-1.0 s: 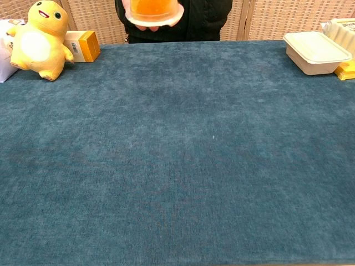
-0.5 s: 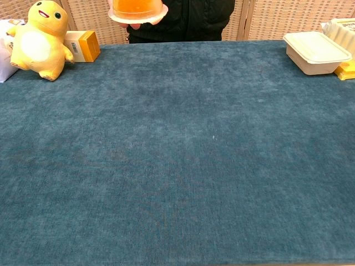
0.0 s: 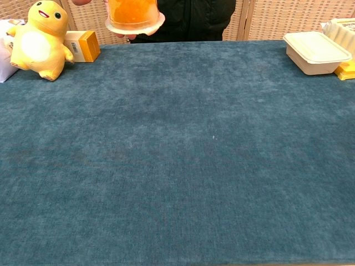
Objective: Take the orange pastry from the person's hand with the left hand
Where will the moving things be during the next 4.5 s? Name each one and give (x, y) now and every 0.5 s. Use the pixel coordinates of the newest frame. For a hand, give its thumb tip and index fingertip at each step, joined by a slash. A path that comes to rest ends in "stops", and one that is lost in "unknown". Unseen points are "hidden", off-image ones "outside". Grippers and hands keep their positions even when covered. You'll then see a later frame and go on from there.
orange jelly cup: (134, 13) (133, 11) (132, 4) (125, 1) hidden hidden (28, 78) (43, 129) (46, 131) (46, 131)
robot hand: outside (144, 26)/(153, 1) (149, 25)/(155, 2) (149, 11)/(148, 0) outside outside (43, 103)/(51, 69) (53, 150)/(62, 120) (37, 129)/(58, 69) outside
human hand: (77, 2)/(120, 36) (72, 2)/(116, 34) (73, 0)/(116, 27) (73, 0)/(114, 15) outside (74, 3)/(123, 21) (78, 0)/(127, 19) (77, 0)/(124, 18) (74, 0)/(121, 16) (75, 0)/(121, 15)

